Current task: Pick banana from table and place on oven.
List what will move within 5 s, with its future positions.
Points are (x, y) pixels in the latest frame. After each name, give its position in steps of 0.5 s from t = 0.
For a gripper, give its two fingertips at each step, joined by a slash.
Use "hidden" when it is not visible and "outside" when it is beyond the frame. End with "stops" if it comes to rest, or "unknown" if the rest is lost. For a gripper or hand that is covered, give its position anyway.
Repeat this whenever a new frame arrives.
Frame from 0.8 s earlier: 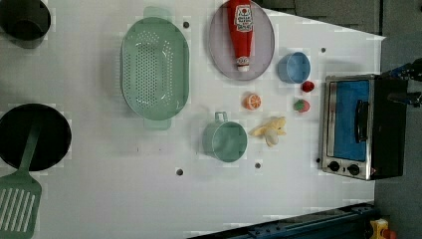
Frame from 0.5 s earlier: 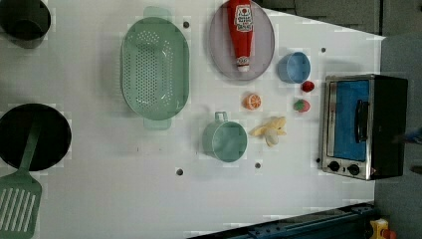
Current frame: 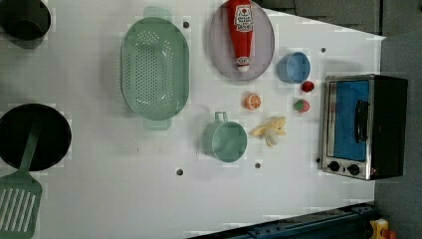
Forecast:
peeled yellow toy banana: (270, 131) (270, 131) (270, 131) (270, 131) (269, 135) (268, 132) (283, 123) (341, 115) (413, 109) (415, 119) (415, 130)
black robot gripper: outside (346, 116)/(364, 144) (304, 117)/(321, 140) (275, 115)/(291, 136) (255, 131)/(271, 147) (255, 133)/(266, 143) (271, 125)/(279, 132) (327, 117)/(337, 127) (402, 108)/(413, 121) (404, 118)/(415, 129) (403, 130)/(414, 140)

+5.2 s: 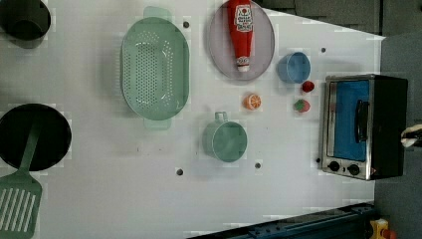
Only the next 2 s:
peeled yellow toy banana: (414, 135) (399, 130) stops
black robot gripper: (402, 135)/(413, 145) (406, 119)/(420, 147) (407, 119)/(420, 147) outside outside

